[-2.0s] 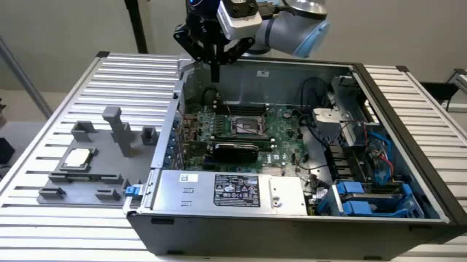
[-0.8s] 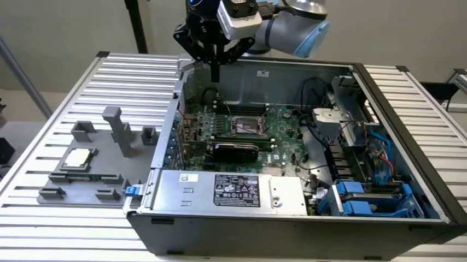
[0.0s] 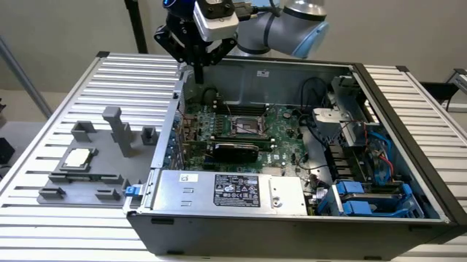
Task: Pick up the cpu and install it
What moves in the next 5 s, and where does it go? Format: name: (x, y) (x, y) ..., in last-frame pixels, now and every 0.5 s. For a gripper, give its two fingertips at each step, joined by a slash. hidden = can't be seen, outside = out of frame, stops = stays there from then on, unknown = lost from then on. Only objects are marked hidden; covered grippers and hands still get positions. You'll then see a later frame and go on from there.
gripper: (201, 83)/(200, 82) (188, 83)/(187, 83) (175, 84)/(175, 84) (160, 84)/(160, 84) (138, 84)/(138, 84) (125, 85)/(125, 85) (112, 85)/(112, 85) (99, 86)/(99, 86) (87, 87)/(86, 87) (74, 89)/(74, 89) (62, 91)/(62, 91)

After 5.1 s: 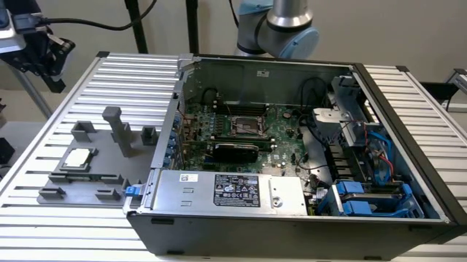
gripper: (60, 91)/(59, 91) (48, 94)/(47, 94) (39, 99)/(39, 99) (38, 100)/(38, 100) (38, 100)/(38, 100) (38, 100)/(38, 100) (42, 101)/(34, 100) (47, 100)/(28, 99) (52, 100)/(21, 97) (56, 102)/(22, 100) (58, 106)/(25, 104)

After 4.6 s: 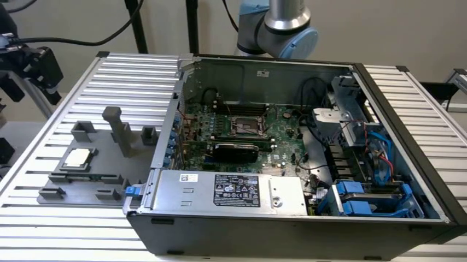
gripper: (56, 103)/(23, 100) (59, 107)/(26, 104) (62, 110)/(29, 108) (64, 114)/(32, 112) (67, 118)/(35, 115) (69, 121)/(38, 119) (71, 124)/(40, 122) (73, 127)/(43, 125) (76, 131)/(46, 128) (78, 134)/(48, 131) (80, 137)/(51, 134)

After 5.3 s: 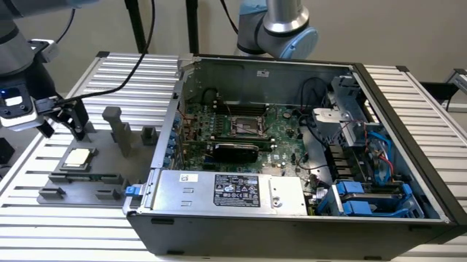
gripper: (81, 138)/(52, 136) (83, 141)/(55, 139) (85, 144)/(57, 142) (86, 146)/(59, 144) (88, 149)/(60, 147) (90, 152)/(62, 150) (91, 154)/(63, 152) (93, 156)/(63, 154) (93, 158)/(64, 156) stops

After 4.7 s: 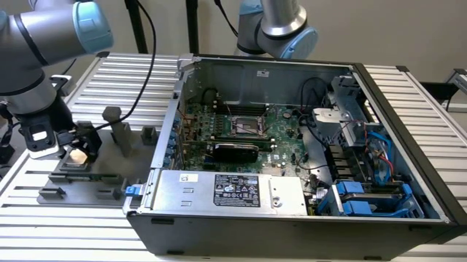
square silver CPU: (77, 157) (77, 157) (77, 157) (77, 157) (78, 157) (78, 157) (78, 157) (76, 154) (71, 149) (67, 143) (62, 136)
gripper: (94, 159)/(65, 157) (92, 160)/(68, 158) (92, 160)/(69, 158) (92, 160)/(69, 158) (92, 160)/(69, 158) (91, 160)/(70, 158) (90, 160)/(71, 159) (89, 159)/(70, 157) (86, 154)/(66, 152) (81, 147)/(61, 146) (78, 141)/(56, 139)

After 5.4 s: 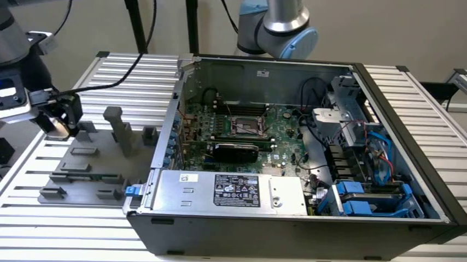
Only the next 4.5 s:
square silver CPU: (59, 131) (56, 123) (57, 115) (58, 106) (64, 96) (72, 87) (80, 79) (93, 76) (107, 76) (121, 76)
gripper: (75, 135)/(53, 133) (72, 128)/(50, 125) (72, 120)/(48, 117) (75, 111)/(51, 109) (81, 101)/(55, 99) (89, 91)/(62, 89) (99, 84)/(71, 81) (111, 81)/(84, 78) (125, 81)/(98, 79) (139, 81)/(112, 79)

